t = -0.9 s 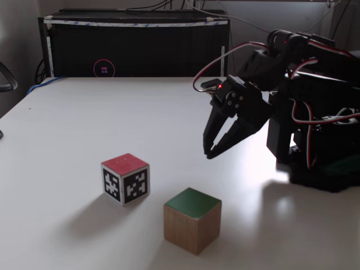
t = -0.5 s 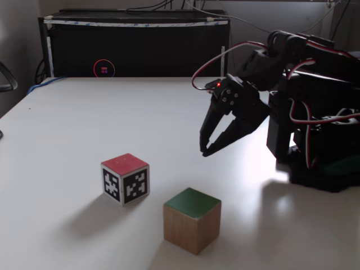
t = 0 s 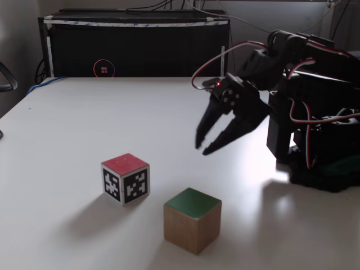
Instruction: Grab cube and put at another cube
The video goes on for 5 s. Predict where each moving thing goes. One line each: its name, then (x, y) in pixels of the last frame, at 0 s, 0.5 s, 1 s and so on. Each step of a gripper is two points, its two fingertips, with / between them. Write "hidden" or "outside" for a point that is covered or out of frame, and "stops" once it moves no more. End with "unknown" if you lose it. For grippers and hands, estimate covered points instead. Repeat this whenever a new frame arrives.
wooden cube with green top: (192, 221) (192, 221) (192, 221) (192, 221) (192, 221) (192, 221) (192, 220) (184, 209) (156, 161) (139, 133) (139, 132)
black robot gripper: (197, 148)/(204, 154) (187, 94)/(210, 111) (195, 117)/(223, 120) (193, 170)/(220, 156) (177, 206)/(208, 184) (182, 234)/(214, 203) (177, 244)/(208, 212) (172, 231)/(198, 203) (137, 175)/(175, 160) (116, 141)/(160, 135) (116, 140)/(158, 138)

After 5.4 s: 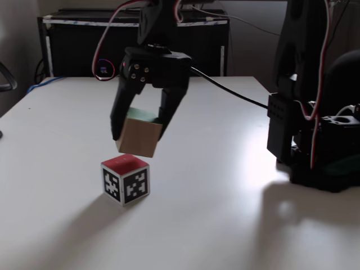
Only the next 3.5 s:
wooden cube with green top: (138, 132) (137, 136) (132, 142) (129, 144) (127, 146) stops
black robot gripper: (116, 140)/(156, 141) (115, 144)/(155, 145) (110, 150)/(151, 150) (105, 152)/(149, 152) (98, 151)/(147, 152) (88, 139)/(151, 142) (129, 47)/(185, 80) (162, 32)/(198, 81)

